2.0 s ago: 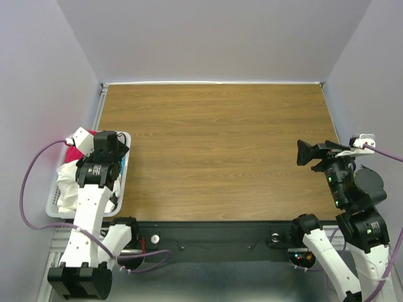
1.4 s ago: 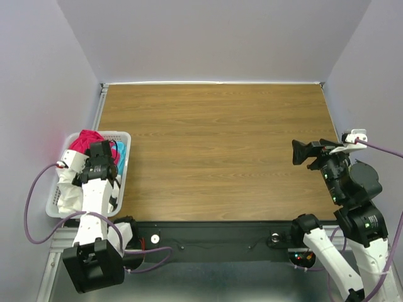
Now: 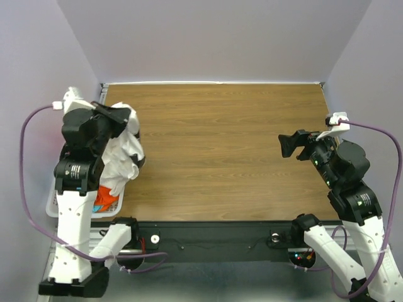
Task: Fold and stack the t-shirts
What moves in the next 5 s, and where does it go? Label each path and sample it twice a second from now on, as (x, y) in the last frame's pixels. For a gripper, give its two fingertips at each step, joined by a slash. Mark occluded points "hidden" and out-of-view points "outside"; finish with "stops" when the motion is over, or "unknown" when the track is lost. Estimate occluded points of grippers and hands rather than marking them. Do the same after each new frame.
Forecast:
white t-shirt with black print: (121, 150) (173, 159) (223, 177) (251, 186) (251, 186) (251, 186) (251, 186) (251, 186) (251, 186) (245, 176) (238, 162)
magenta t-shirt: hidden hidden hidden (106, 147) (105, 147) (104, 148) (103, 149) (101, 150) (101, 159) (100, 164) (99, 164)
robot's left gripper: (128, 109)/(128, 109) (236, 107)/(236, 107) (180, 103)/(202, 98) (151, 148)/(170, 151) (140, 151)/(154, 156) (143, 145)/(143, 145) (98, 134)/(98, 134) (65, 154)/(65, 154) (52, 159)/(74, 145) (120, 131)/(142, 125) (192, 149)/(211, 152)
robot's right gripper: (280, 133)/(303, 131) (284, 133)/(307, 132) (274, 137)/(296, 136) (263, 145)/(284, 144) (262, 148)/(281, 146) (262, 148)/(282, 146) (261, 144)/(281, 141) (254, 139)/(273, 137) (243, 157)/(258, 159) (239, 172)/(251, 175) (231, 126)/(242, 131)

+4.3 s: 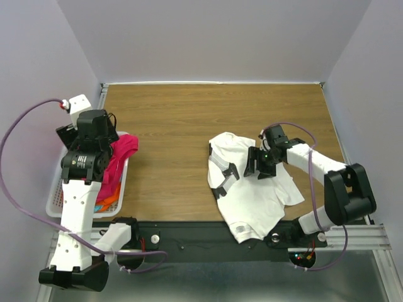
white t-shirt with black print: (251, 186) (240, 167) (235, 156) (232, 148) (231, 144) (228, 140) (223, 140) (220, 140) (219, 140) (220, 140) (217, 142)
robot's left gripper: (79, 142)/(104, 131) (177, 138)/(197, 139) (201, 156)/(217, 158) (200, 154)/(210, 156) (195, 143)/(204, 145) (183, 120)/(198, 121) (146, 129)/(162, 124) (161, 145)/(180, 142) (170, 160)/(187, 159) (178, 154)/(188, 154) (167, 145)/(167, 145)
robot's right gripper: (243, 175)/(256, 178) (226, 142)/(238, 146) (269, 131)/(280, 138) (272, 141)/(280, 146) (273, 143)/(273, 143) (256, 117)/(256, 117) (178, 144)/(179, 144) (218, 139)/(229, 139) (245, 142)/(257, 143) (246, 148)/(257, 148) (253, 157)/(253, 157)

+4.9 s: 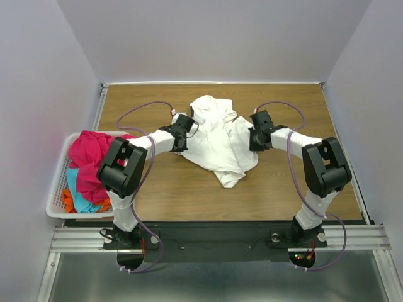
white t-shirt with black print: (219, 140) (211, 150) (206, 159) (208, 162) (207, 159) (206, 151) (211, 143) (212, 142) (217, 137) (226, 129) (225, 129)
robot's left gripper: (177, 149)/(177, 149) (152, 112)/(152, 112) (141, 110)/(159, 107) (183, 134)/(203, 136) (187, 159)/(198, 161) (178, 134)/(183, 134) (160, 133)/(179, 133) (176, 156)/(190, 157) (176, 155)/(187, 156) (169, 130)/(187, 132) (170, 149)/(188, 145)
robot's right gripper: (252, 151)/(252, 151) (246, 197)/(246, 197) (225, 181)/(231, 180) (244, 141)/(254, 142) (240, 144)/(240, 144) (244, 140)/(244, 140) (235, 157)/(242, 156) (246, 157)/(250, 157) (259, 149)/(263, 151) (280, 140)/(286, 145) (284, 144)/(297, 153)

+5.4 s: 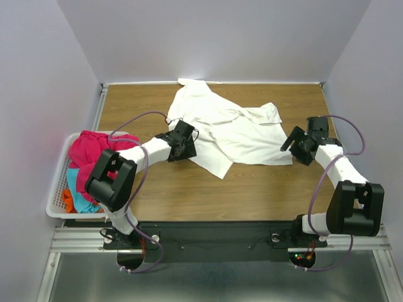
white t-shirt with black print: (225, 129) (225, 129) (225, 129) (223, 131) (222, 132) (222, 133) (221, 133) (222, 125) (229, 86) (219, 92) (213, 104)
robot's left gripper: (178, 158)/(192, 155) (193, 162)/(208, 161) (200, 165)/(210, 165) (201, 166)/(201, 166) (192, 170)/(192, 170) (190, 171)/(190, 171) (187, 172)/(187, 172) (178, 161)/(178, 161) (132, 58)/(132, 58) (75, 37)/(75, 37) (109, 30)/(109, 30)
robot's right gripper: (283, 150)/(296, 159) (282, 152)/(295, 161) (281, 153)/(295, 162) (283, 156)/(296, 165) (286, 162)/(295, 168) (285, 161)/(293, 167) (288, 162)/(292, 164) (290, 155)/(290, 155) (326, 60)/(326, 60) (379, 37)/(379, 37) (340, 32)/(340, 32)

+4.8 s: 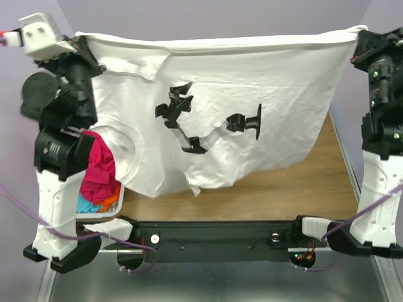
white t-shirt with black print: (211, 110) (216, 94) (220, 68) (221, 113) (227, 147) (227, 147) (226, 147) (226, 147) (226, 147) (226, 147) (226, 141)
robot's left gripper: (85, 34)/(85, 34) (131, 23)/(131, 23) (128, 29)/(128, 29) (162, 151)/(162, 151) (165, 170)/(165, 170) (165, 173)/(165, 173) (162, 170)/(165, 169) (149, 165)/(165, 159) (155, 154)/(169, 149) (173, 147)/(183, 145) (174, 130)/(184, 128)
robot's right gripper: (367, 29)/(367, 29) (318, 33)/(318, 33) (325, 33)/(325, 33) (305, 136)/(305, 136) (311, 154)/(311, 154) (309, 163)/(309, 163) (306, 159)/(310, 162) (296, 160)/(301, 163) (294, 167)/(298, 171) (293, 170)/(298, 174) (293, 158)/(297, 162)

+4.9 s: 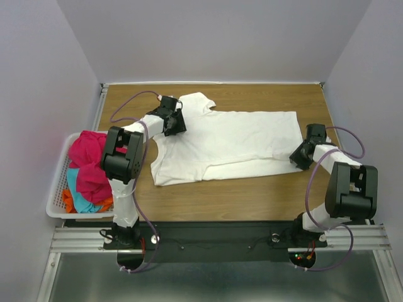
robot's left gripper: (175, 133)/(184, 131) (162, 130)/(177, 125) (153, 162)/(167, 157) (156, 167)/(168, 163) (159, 162)/(172, 158) (165, 163)/(170, 162) (167, 162)/(167, 162) (168, 154)/(168, 154) (167, 154)/(169, 154) (163, 160)/(169, 159) (160, 162)/(170, 161)
robot's right gripper: (293, 161)/(298, 165) (295, 145)/(301, 150) (298, 147)/(304, 153) (297, 146)/(303, 153) (297, 147)/(303, 152) (264, 147)/(268, 150) (242, 152)/(246, 154) (295, 145)/(301, 151) (298, 149)/(303, 155) (299, 151)/(299, 151) (300, 146)/(300, 146)

